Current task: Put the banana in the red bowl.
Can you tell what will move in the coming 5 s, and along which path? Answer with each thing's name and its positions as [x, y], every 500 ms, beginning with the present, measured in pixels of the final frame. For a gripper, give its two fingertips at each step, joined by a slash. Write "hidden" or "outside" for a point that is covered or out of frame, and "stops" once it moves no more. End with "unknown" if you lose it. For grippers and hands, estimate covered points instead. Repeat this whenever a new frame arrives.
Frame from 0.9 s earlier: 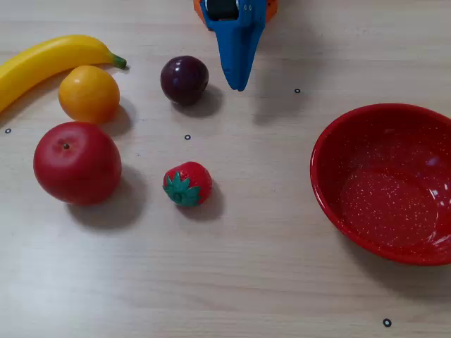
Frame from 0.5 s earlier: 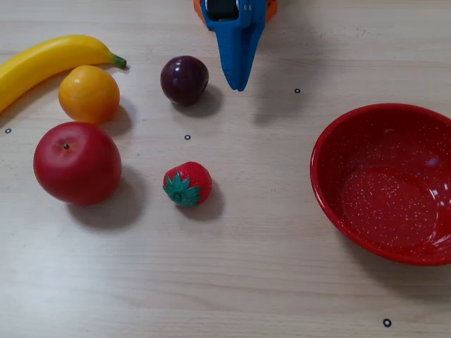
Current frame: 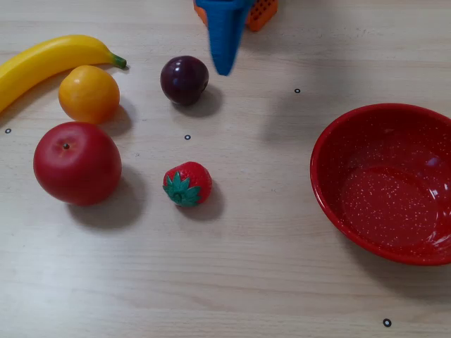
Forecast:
yellow banana: [34, 68] [34, 68] [34, 68] [34, 68] [33, 68] [32, 66] [30, 64] [63, 59] [119, 51] [199, 55] [378, 109]
blue gripper: [221, 73]/[226, 74] [128, 53]/[133, 52] [48, 26]/[52, 23] [23, 23]/[27, 9] [41, 57]/[42, 25] [42, 68]/[40, 31] [43, 79]/[38, 38] [74, 83]/[71, 42] [127, 81]/[127, 44] [203, 90]/[201, 56] [376, 147]/[350, 107]

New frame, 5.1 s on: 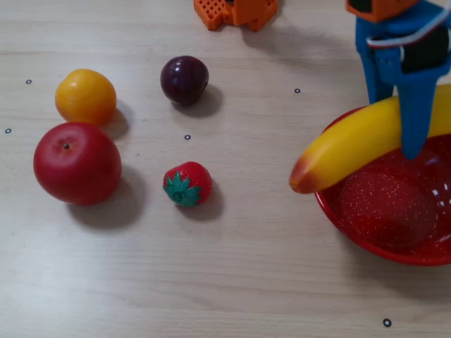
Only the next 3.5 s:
yellow banana: [414, 120] [413, 144] [411, 168] [410, 187] [410, 187] [410, 187] [410, 188] [408, 191]
blue gripper: [410, 158]/[380, 117] [414, 116]/[396, 89] [418, 74]/[413, 61] [407, 44]/[412, 43] [335, 62]/[341, 62] [264, 80]/[270, 81] [222, 91]/[228, 93] [225, 91]/[231, 92]

